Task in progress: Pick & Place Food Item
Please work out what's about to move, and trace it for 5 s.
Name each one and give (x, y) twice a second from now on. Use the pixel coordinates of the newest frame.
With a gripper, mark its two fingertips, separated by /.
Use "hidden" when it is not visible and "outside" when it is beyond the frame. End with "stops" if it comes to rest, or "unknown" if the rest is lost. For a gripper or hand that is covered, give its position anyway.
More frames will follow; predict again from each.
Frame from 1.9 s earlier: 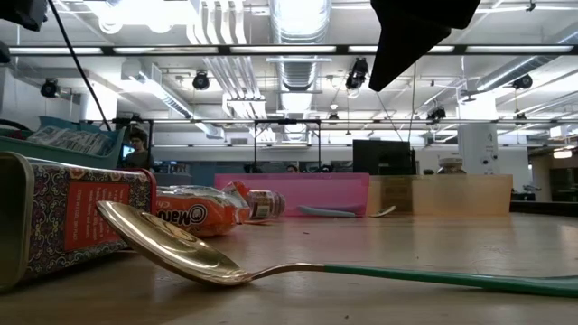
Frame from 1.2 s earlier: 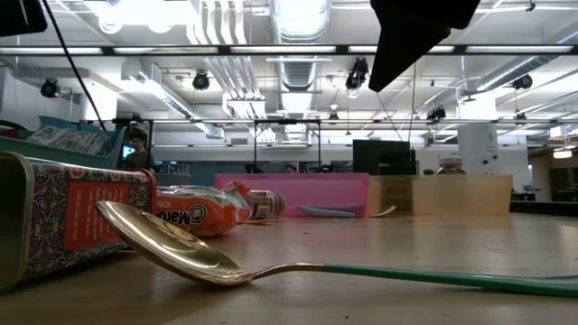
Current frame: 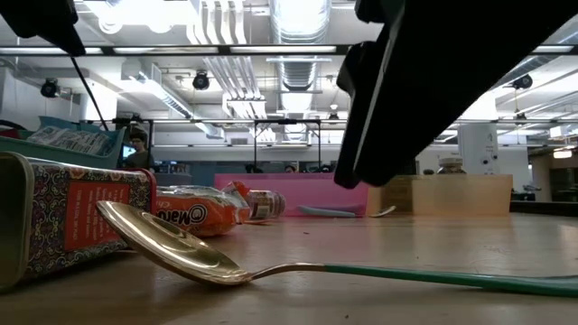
gold spoon with green handle: (330, 265) (330, 265) (325, 262) (338, 210) (333, 162) (309, 139) (291, 131) (298, 178) (296, 188) hidden hidden
robot's left gripper: (83, 54)/(66, 16) (96, 52)/(83, 18) (98, 51)/(84, 17) (110, 47)/(100, 15) stops
robot's right gripper: (369, 175)/(346, 182) (335, 258)/(314, 235) (320, 282)/(316, 275) (330, 247)/(329, 246) (314, 67)/(314, 68) (295, 63)/(295, 63) (292, 137)/(292, 137) (294, 184)/(294, 184) (290, 191)/(291, 192) (291, 193)/(291, 193) (299, 202)/(300, 202)

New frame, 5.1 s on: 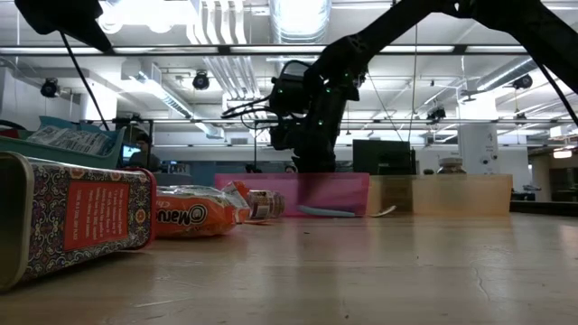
robot's left gripper: (109, 48)/(100, 16) (109, 48)/(100, 16) (109, 48)/(100, 16) (109, 48)/(100, 16) (109, 48)/(100, 16) (109, 48)/(100, 16) (109, 48)/(100, 16) (109, 48)/(100, 16) (126, 33)/outside (99, 77)/(106, 23) (78, 135)/(99, 97)
robot's right gripper: (300, 204)/(300, 204) (297, 204)/(298, 204) (295, 201)/(300, 204) (295, 176)/(302, 179) (285, 127)/(288, 136) (315, 137)/(286, 135) (281, 145)/(276, 153) (255, 28)/(234, 56) (281, 25)/(284, 41) (320, 43)/(316, 53) (329, 55)/(324, 61)

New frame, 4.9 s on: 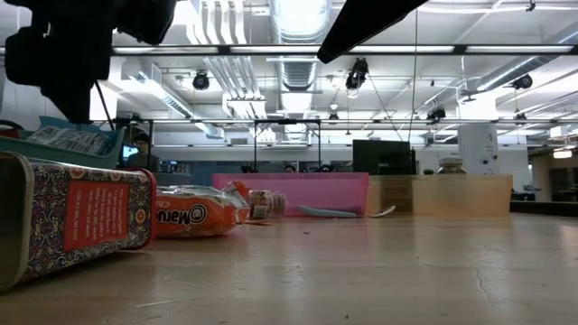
robot's left gripper: (80, 124)/(97, 83) (97, 149)/(131, 118) (105, 150)/(139, 119) (131, 138)/(168, 99) (110, 101)/(149, 45) (98, 117)/(156, 80) (91, 107)/(164, 63) (74, 98)/(169, 62) (26, 166)/(133, 150) (26, 187)/(137, 170) (23, 209)/(137, 190)

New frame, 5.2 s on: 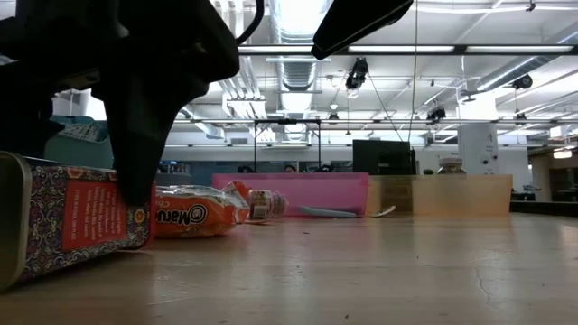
patterned spice tin with red label: (69, 218) (68, 218) (68, 218) (67, 217) (64, 215) (62, 203) (64, 171) (70, 130) (81, 82) (88, 52) (96, 38)
robot's left gripper: (15, 226)/(131, 206) (20, 227)/(137, 205) (23, 226)/(136, 204) (27, 225)/(134, 204) (33, 220)/(125, 203) (33, 212)/(119, 195) (34, 193)/(120, 174) (53, 153)/(134, 129) (89, 111)/(159, 77) (97, 85)/(156, 52) (126, 64)/(156, 23)
robot's right gripper: (320, 46)/(317, 56) (320, 46)/(317, 56) (320, 46)/(317, 56) (320, 46)/(317, 56) (320, 46)/(317, 56) (320, 46)/(317, 56) (318, 45)/(316, 55) (314, 40)/(313, 52) (309, 34)/(309, 48) stops

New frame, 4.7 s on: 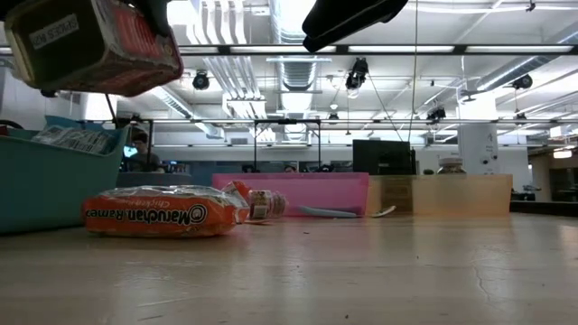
patterned spice tin with red label: (92, 45) (98, 34) (85, 62) (114, 27) (113, 0) hidden hidden hidden hidden hidden hidden
robot's left gripper: (104, 74)/(155, 39) (124, 59)/(145, 13) (110, 84)/(109, 45) (149, 44)/outside outside outside outside outside outside outside outside
robot's right gripper: (309, 34)/(309, 49) (309, 34)/(309, 49) (309, 34)/(309, 49) (309, 34)/(309, 49) (309, 34)/(309, 48) (299, 47)/(302, 59) outside/(251, 9) outside outside outside outside

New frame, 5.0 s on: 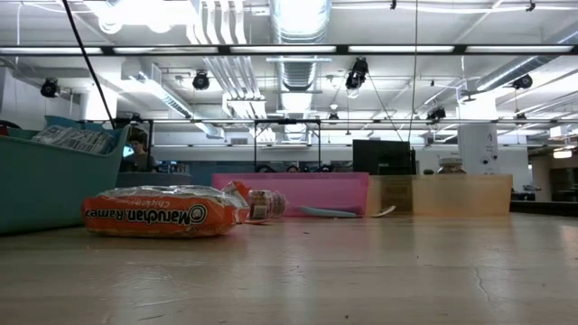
patterned spice tin with red label: hidden hidden hidden hidden hidden hidden hidden hidden (311, 20) (376, 65) (409, 113)
robot's right gripper: outside outside outside outside outside outside outside outside outside (366, 53)/(378, 56) (391, 106)/(405, 108)

